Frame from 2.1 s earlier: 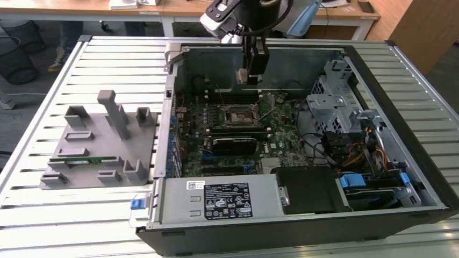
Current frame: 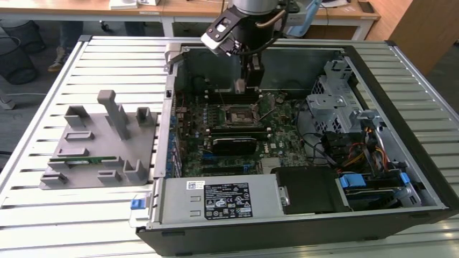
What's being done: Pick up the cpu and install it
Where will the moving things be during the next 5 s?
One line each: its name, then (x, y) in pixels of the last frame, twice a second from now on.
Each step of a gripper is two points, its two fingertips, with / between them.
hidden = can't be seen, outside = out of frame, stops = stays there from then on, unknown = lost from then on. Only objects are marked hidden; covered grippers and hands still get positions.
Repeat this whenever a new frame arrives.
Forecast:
silver CPU chip: (246, 86) (245, 89) (245, 92) (245, 94) (244, 96) (244, 98) (244, 100) (244, 102) (243, 104) stops
gripper: (248, 96)/(245, 83) (248, 99)/(245, 86) (247, 102)/(244, 89) (247, 104)/(244, 91) (246, 106)/(244, 93) (246, 108)/(243, 95) (246, 110)/(243, 97) (245, 112)/(243, 99) (245, 114)/(242, 101) stops

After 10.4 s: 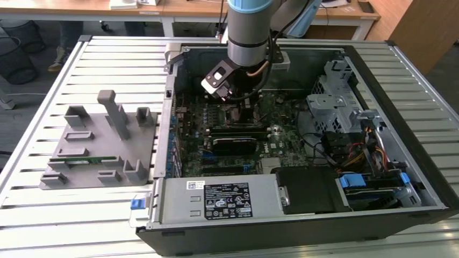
gripper: (242, 124)/(240, 112) (242, 124)/(240, 112) (242, 124)/(240, 112) (242, 125)/(240, 111) (242, 124)/(240, 110) (242, 120)/(240, 111) (242, 116)/(241, 112) (242, 113)/(242, 113) stops

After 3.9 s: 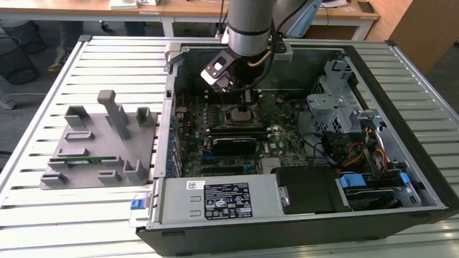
gripper: (242, 113)/(242, 112) (242, 112)/(242, 112) (242, 111)/(242, 111) (242, 109)/(242, 109) (242, 107)/(242, 107) (243, 104)/(243, 104) (243, 100)/(243, 100) (244, 95)/(244, 94) (245, 90)/(245, 90) (245, 91)/(245, 90) (250, 91)/(249, 91)

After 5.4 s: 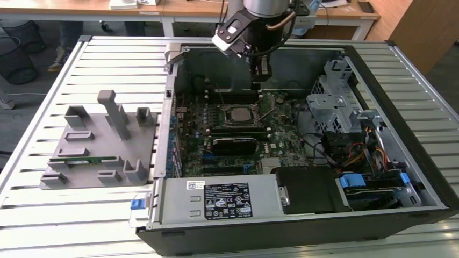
gripper: (254, 91)/(254, 91) (257, 91)/(257, 91) (262, 92)/(262, 92) (265, 94)/(265, 94) (266, 96)/(266, 95) (268, 97)/(268, 97) (272, 98)/(272, 98) (274, 99)/(274, 98) (277, 99)/(277, 99) stops

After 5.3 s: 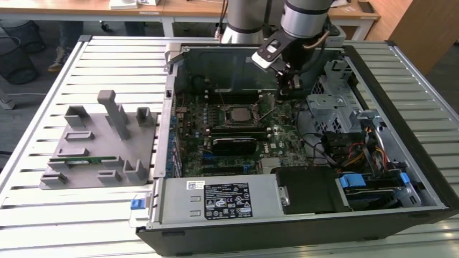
metal CPU socket cover: (266, 107) (266, 107) (266, 107) (266, 107) (266, 107) (264, 107) (263, 106) (261, 106) (258, 107) (253, 109) (248, 111)
gripper: (280, 101)/(280, 101) (279, 103)/(279, 103) (278, 104)/(278, 104) (278, 104)/(278, 103) (277, 103)/(277, 103) (275, 103)/(275, 103) (272, 103)/(272, 103) (270, 103)/(270, 103) (267, 104)/(267, 104) (263, 105)/(263, 104) (259, 105)/(259, 105)

